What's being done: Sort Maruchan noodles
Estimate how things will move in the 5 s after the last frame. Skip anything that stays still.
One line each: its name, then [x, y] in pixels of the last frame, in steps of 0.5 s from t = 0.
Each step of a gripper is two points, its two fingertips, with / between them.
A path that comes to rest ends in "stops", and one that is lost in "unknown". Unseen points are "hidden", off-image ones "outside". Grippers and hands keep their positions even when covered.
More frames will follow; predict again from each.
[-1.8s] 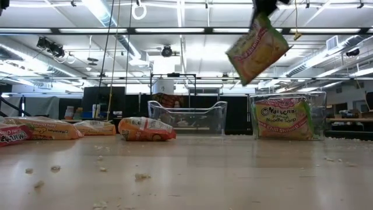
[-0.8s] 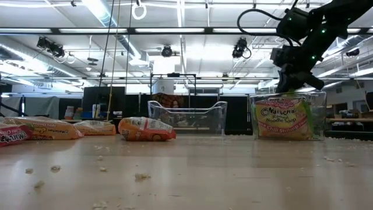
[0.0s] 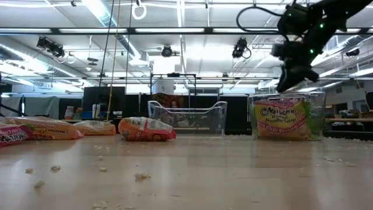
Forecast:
green and yellow ramen packet: [5, 134] [5, 134] [5, 134] [5, 134] [85, 138] [122, 138] [125, 137] [140, 119] [199, 53] [248, 68] [276, 96]
robot's left gripper: outside outside outside outside [29, 96]/[26, 90] [4, 89]/outside outside outside [34, 76]/[29, 73] [72, 72]/[70, 70] [92, 67]/[91, 64]
robot's right gripper: [278, 93]/[277, 91] [262, 80]/[263, 81] [232, 17]/[234, 25] outside [101, 19]/[119, 33] [70, 76]/[98, 81] [82, 134]/[100, 120] [109, 122]/[110, 122] [193, 29]/[193, 29] [244, 45]/[244, 45] [266, 89]/[266, 89]

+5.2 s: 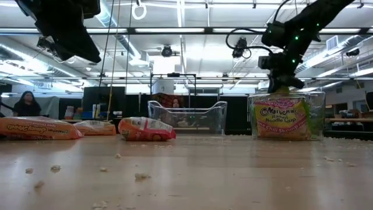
orange and red noodle packet: [146, 130] [146, 130] [146, 130] [146, 130] [146, 130] [146, 130] [145, 130] [142, 130] [139, 130] [135, 130] [131, 130]
robot's left gripper: [100, 61]/[100, 57] [104, 59]/[103, 55] [119, 51]/[119, 48] [138, 40]/[138, 39] [131, 28]/[131, 26] [120, 25]/[119, 22] [88, 12]/[87, 9] outside outside outside outside
robot's right gripper: [267, 98]/[267, 98] [279, 100]/[277, 99] [281, 99]/[280, 98] [281, 111]/[280, 110] [274, 105]/[274, 105] [272, 94]/[272, 93] [236, 53]/[235, 55] [179, 63]/[184, 66] [159, 124]/[169, 124] [132, 78]/[139, 80] [135, 130]/[136, 115]

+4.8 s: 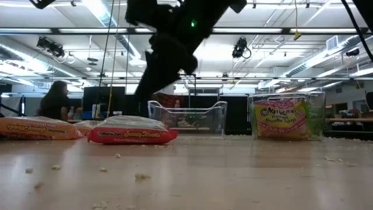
orange and red noodle packet: [132, 130] [130, 130] [133, 125] [147, 113] [161, 101] [161, 106] [160, 111] [160, 117] stops
orange and red noodle packet: [37, 128] [37, 128] [37, 128] [37, 128] [37, 128] [37, 128] [37, 128] [37, 128] [37, 128] [36, 128] [45, 130]
robot's left gripper: outside outside outside outside outside outside outside [49, 56]/[51, 53] [57, 99]/[62, 99] [39, 112]/[43, 114] [50, 119]/[54, 119]
robot's right gripper: [134, 96]/[136, 92] [125, 144]/[126, 125] [124, 111]/[125, 111] [161, 54]/[161, 55] [164, 86]/[164, 86] [160, 102]/[162, 103] [153, 87]/[158, 91] [138, 13]/[145, 18] outside outside outside

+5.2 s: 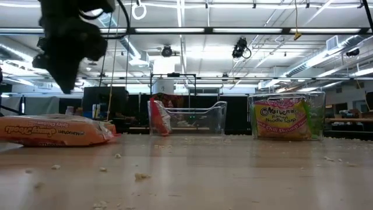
orange and red noodle packet: [54, 131] [64, 131] [79, 132] [99, 132] [136, 132] [137, 132] [142, 132] [150, 132] [156, 122] [166, 96] [171, 91]
robot's left gripper: [70, 93]/[73, 91] [35, 132]/[37, 133] outside outside outside [11, 41]/[4, 33] [27, 44]/[22, 36] [44, 44]/[40, 37] [61, 24]/[59, 16] outside outside
robot's right gripper: outside outside [56, 23]/[85, 42] [119, 128]/[135, 130] [121, 69]/[131, 70] [99, 127]/[120, 114] [155, 129]/[160, 112] [150, 140]/[154, 122] [147, 133]/[151, 127] [141, 60]/[142, 60] [174, 81]/[175, 81]

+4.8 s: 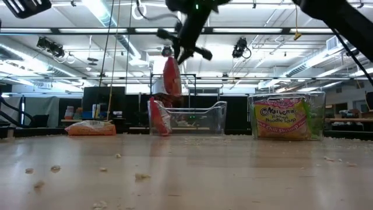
orange and red noodle packet: [160, 117] [152, 117] stops
orange and red noodle packet: [172, 79] [170, 114] [170, 119] stops
orange and red noodle packet: hidden hidden hidden hidden hidden hidden [92, 142] [102, 142] [112, 142] [115, 142] [111, 139]
clear plastic bin: [187, 119] [180, 118] stops
robot's left gripper: outside outside outside outside outside outside [107, 54]/[108, 45] [64, 70]/[63, 66] [65, 29]/[62, 24] [42, 26]/[37, 20] [35, 24]/[30, 18]
robot's right gripper: [173, 66]/[173, 66] [169, 105]/[170, 106] [162, 103]/[167, 106] [158, 57]/[164, 59] outside outside outside [235, 29]/[239, 44] [227, 104]/[235, 109] [196, 133]/[209, 142] [160, 91]/[168, 96]

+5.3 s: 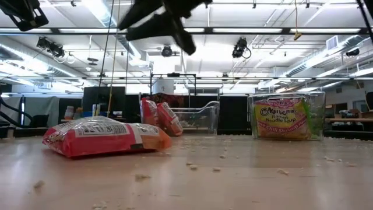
orange and red noodle packet: [107, 136] [128, 136] [150, 135] [150, 135] [149, 136] [142, 106] [173, 80] [182, 104] [185, 116] [189, 120] [190, 121]
robot's left gripper: [31, 20]/[27, 13] [29, 19]/[24, 12] [29, 19]/[23, 12] [43, 19]/[38, 13] [52, 13]/[48, 7] [59, 11]/[56, 4] [94, 28]/[95, 24] [95, 34]/[100, 29] [94, 34]/[99, 30] [82, 61]/[91, 59] [99, 99]/[107, 99]
robot's right gripper: [120, 30]/[127, 39] [97, 119]/[107, 122] [131, 81]/[136, 81] [129, 125]/[131, 109] [141, 154]/[141, 137] [134, 109]/[134, 108] [166, 50]/[166, 50] [177, 94]/[177, 94] [177, 100]/[179, 100] [171, 55]/[177, 56] outside/[193, 2]

